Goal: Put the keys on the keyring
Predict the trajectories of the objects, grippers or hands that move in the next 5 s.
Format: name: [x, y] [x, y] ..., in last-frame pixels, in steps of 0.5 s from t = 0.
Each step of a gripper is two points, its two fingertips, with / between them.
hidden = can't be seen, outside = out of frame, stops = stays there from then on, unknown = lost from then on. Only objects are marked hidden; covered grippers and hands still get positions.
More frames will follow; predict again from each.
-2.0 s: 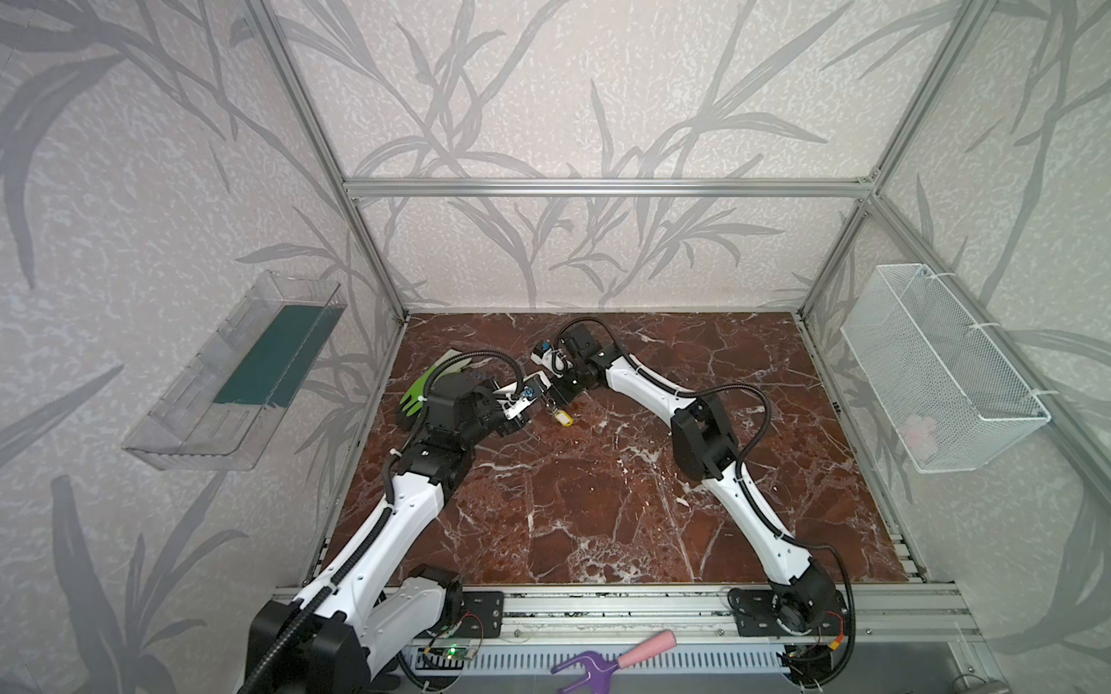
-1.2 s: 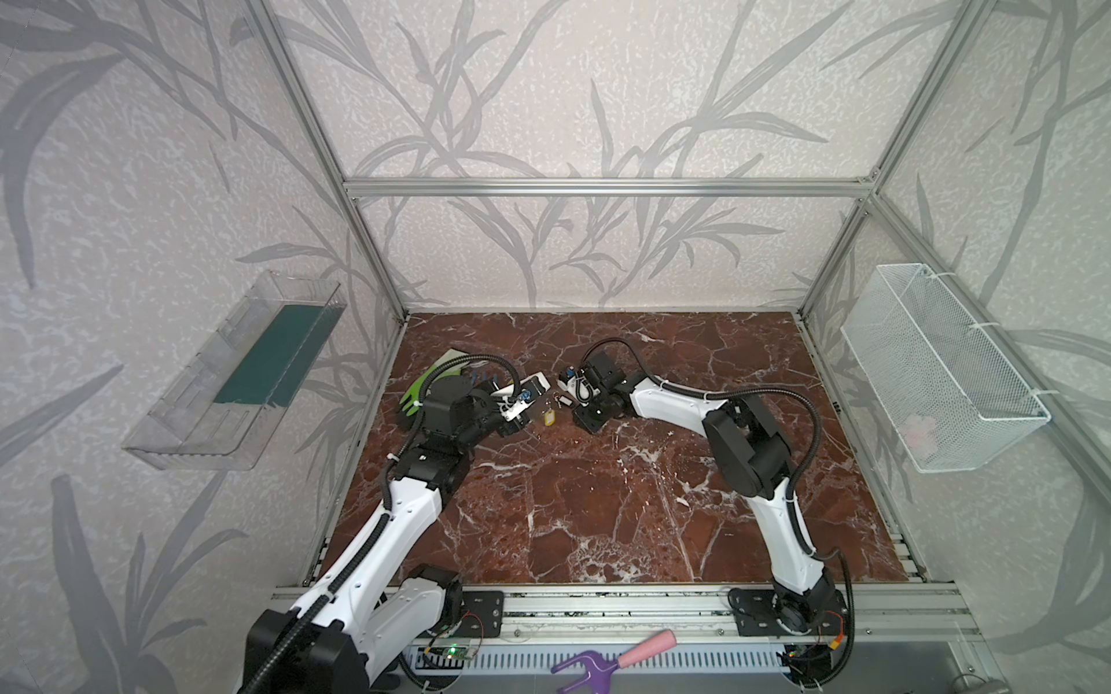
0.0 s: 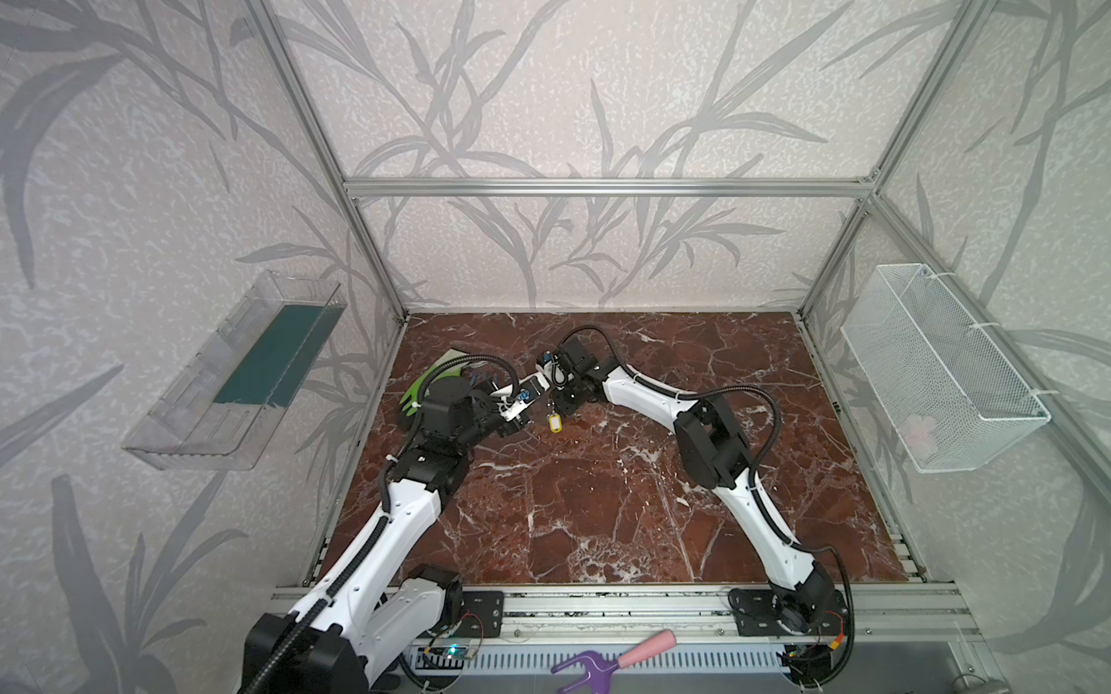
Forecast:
key with black tag: hidden hidden hidden [594, 446] [594, 446] [594, 446] [595, 446] [595, 434] [588, 430] [576, 422] [573, 413]
left gripper: [542, 392]/[545, 397] [542, 392]/[545, 397] [542, 392]/[545, 397] [542, 392]/[545, 397] [542, 392]/[545, 397] [542, 393]/[545, 398] [542, 394]/[545, 399] [543, 395]/[546, 400] [546, 400]/[550, 405] [557, 405]/[559, 410] [561, 407]/[562, 412]
right gripper: [550, 403]/[555, 408] [557, 409]/[562, 415] [576, 423]/[582, 429] [590, 434]/[598, 441] [590, 436]/[599, 441] [591, 436]/[600, 441] [592, 437]/[600, 442] [589, 429]/[594, 433] [587, 421]/[589, 425] [576, 413]/[577, 416] [572, 405]/[574, 409]

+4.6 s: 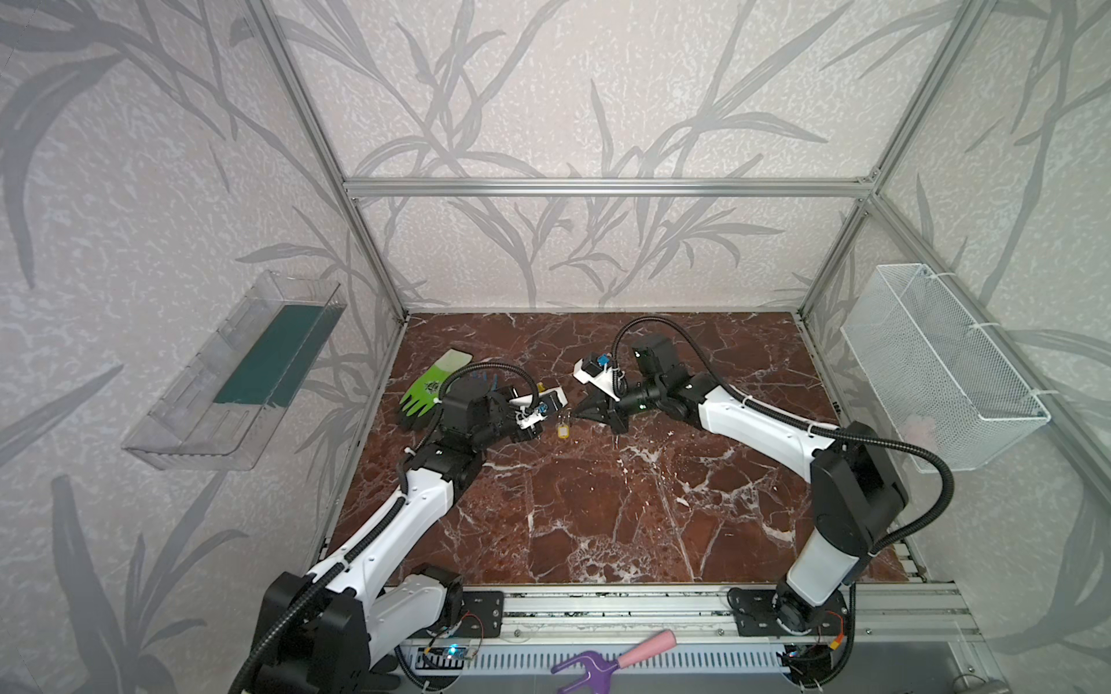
keyring with yellow tags: [559, 416] [560, 415] [562, 417] [567, 422] [569, 424] [569, 421] [568, 421] [568, 423] [573, 422] stops

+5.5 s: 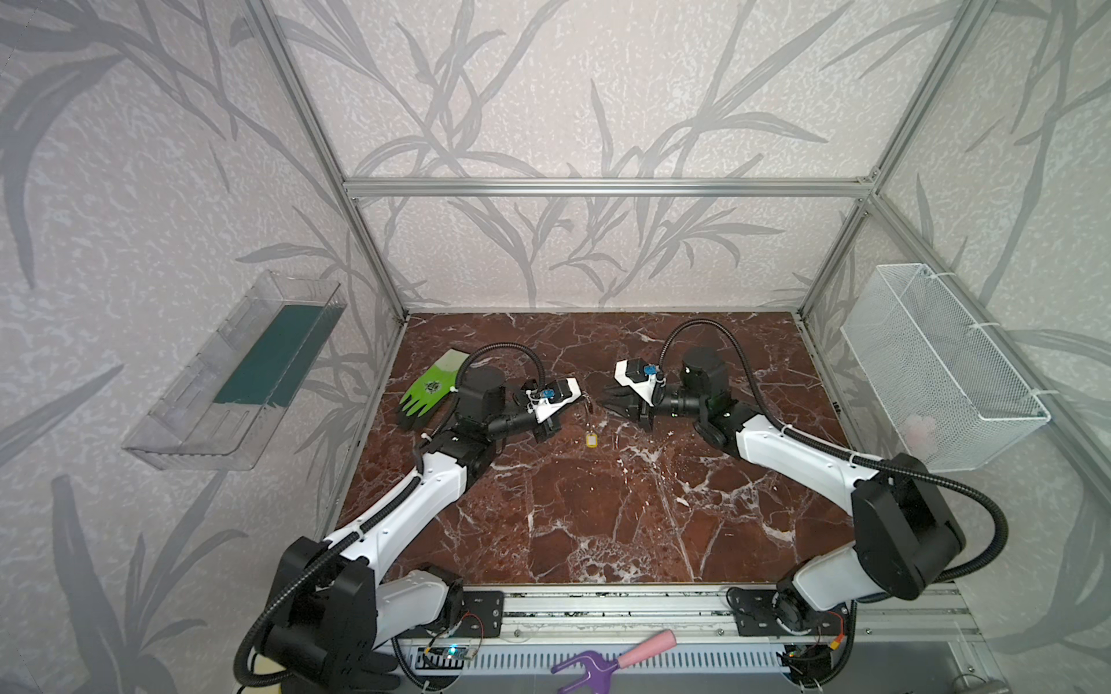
keyring with yellow tags: [588, 423] [592, 420] [592, 422] [592, 423] [597, 430] [602, 420] [601, 425] [603, 428] [607, 423] [610, 414] [612, 404]
key with black tag: [590, 408] [590, 406] [590, 408] [595, 409] [601, 416] [606, 409] [605, 413] [605, 416] [607, 415] [610, 406] [612, 397]
left gripper: [583, 396]/[585, 401] [585, 394]/[587, 399] [587, 394]/[588, 399] [592, 397]/[594, 403] [594, 401]/[595, 406] [594, 394]/[595, 399] [598, 400]/[599, 406] [601, 404]/[601, 409] [603, 401]/[603, 406] [603, 392]/[604, 397] [604, 383]/[606, 389]

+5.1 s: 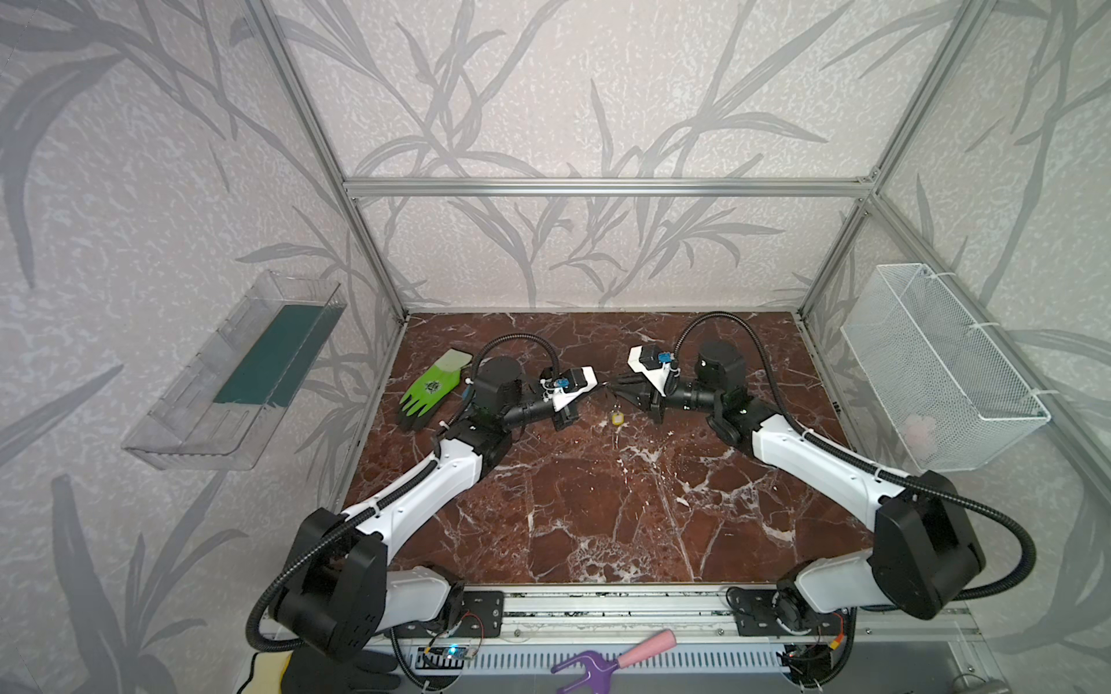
keyring with yellow tags: [613, 403] [604, 406] [600, 408] [603, 405] [603, 412] [599, 424] [599, 428] [600, 426] [601, 426] [604, 431] [610, 430]
left gripper: [604, 382]/[606, 387] [603, 383]/[605, 388] [602, 383]/[603, 389] [601, 384]/[603, 389] [603, 389]/[604, 394] [604, 396]/[606, 401] [606, 397]/[607, 402] stops

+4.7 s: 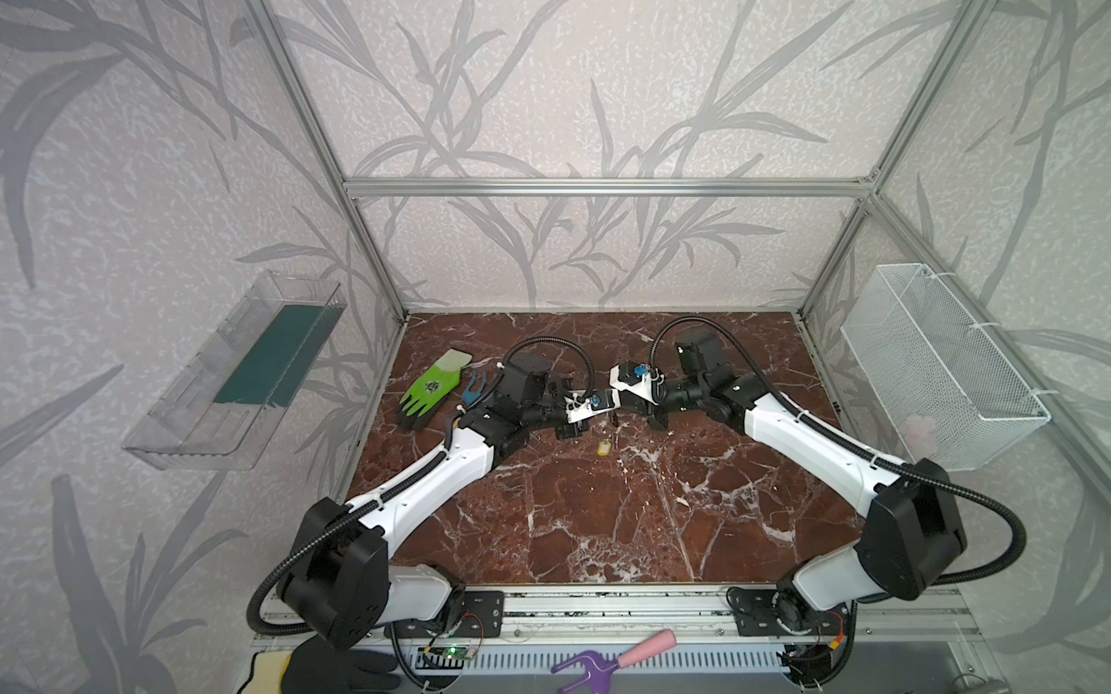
keyring with yellow tags: [606, 434] [612, 422] [613, 404] stops
key with black tag: [614, 418] [616, 409] [620, 392] stops
left gripper: [611, 406]/[611, 411] [614, 397]/[614, 402] [613, 380]/[614, 385] [613, 375]/[614, 380] stops
right gripper: [616, 403]/[616, 408] [623, 397]/[623, 404] [621, 382]/[621, 389] [620, 377]/[620, 385] [620, 374]/[620, 385] [621, 373]/[621, 385] [619, 376]/[620, 390] [634, 372]/[634, 385] [633, 370]/[633, 378] [621, 372]/[621, 377] [621, 373]/[621, 378]

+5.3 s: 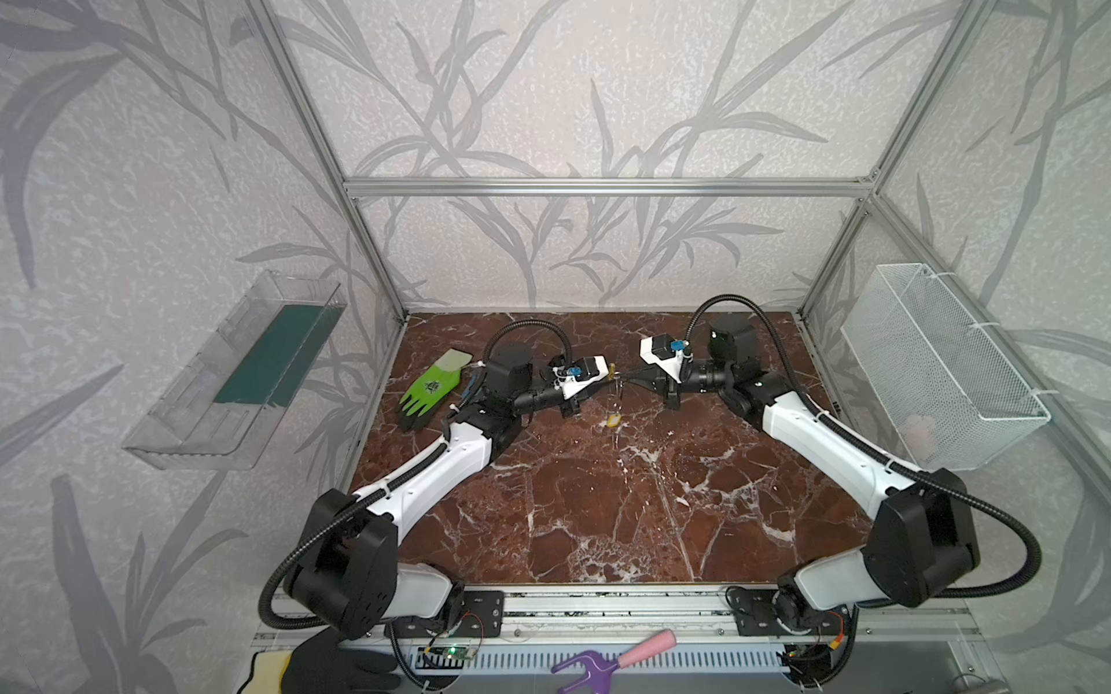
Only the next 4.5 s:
keyring with yellow tags: [614, 399] [612, 405] [612, 412] [613, 416] [611, 416] [610, 412] [612, 399] [607, 386] [607, 378] [610, 375]

